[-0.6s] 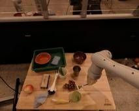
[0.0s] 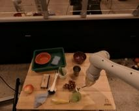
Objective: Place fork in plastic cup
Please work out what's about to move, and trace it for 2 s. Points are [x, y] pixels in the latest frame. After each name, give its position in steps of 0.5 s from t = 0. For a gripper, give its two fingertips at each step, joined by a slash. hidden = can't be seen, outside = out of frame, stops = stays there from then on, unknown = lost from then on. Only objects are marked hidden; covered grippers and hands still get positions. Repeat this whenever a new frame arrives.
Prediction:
metal fork: [81, 88] [79, 91] [77, 95] [75, 97] [76, 96]
robot's right gripper: [87, 87]/[86, 86] [85, 90]/[84, 89] [83, 93]/[82, 92] [82, 95]/[81, 93] [84, 97]/[78, 91]

